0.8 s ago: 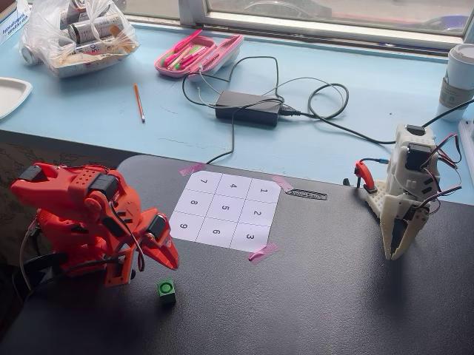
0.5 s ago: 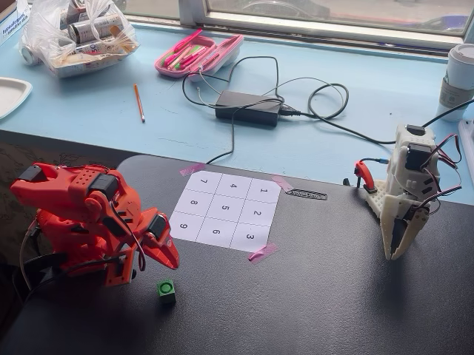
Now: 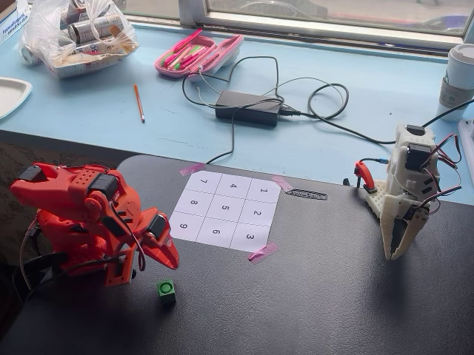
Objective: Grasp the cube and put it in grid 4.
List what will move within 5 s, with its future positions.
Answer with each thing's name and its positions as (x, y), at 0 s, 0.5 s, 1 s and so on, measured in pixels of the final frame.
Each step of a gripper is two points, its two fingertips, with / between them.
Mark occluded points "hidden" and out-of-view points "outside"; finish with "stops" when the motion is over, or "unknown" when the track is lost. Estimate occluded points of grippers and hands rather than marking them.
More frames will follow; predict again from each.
left gripper: (178, 266)/(174, 268) (178, 266)/(174, 268) (178, 275)/(169, 271) (178, 286)/(162, 275) (178, 297)/(155, 279) (175, 298)/(153, 282) (172, 297)/(153, 284) (170, 296)/(153, 286) (197, 237)/(197, 231) (219, 190)/(231, 186) (219, 186)/(232, 179)

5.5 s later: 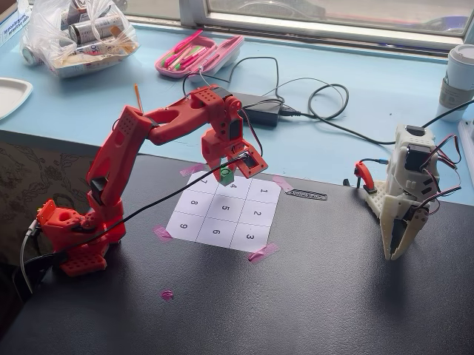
left gripper: (220, 181)/(233, 172) (222, 172)/(235, 164) (225, 164)/(238, 155) (226, 157)/(236, 150) (221, 163)/(219, 168) (208, 204)/(206, 209) (192, 246)/(190, 249) (184, 256)/(182, 259) stops

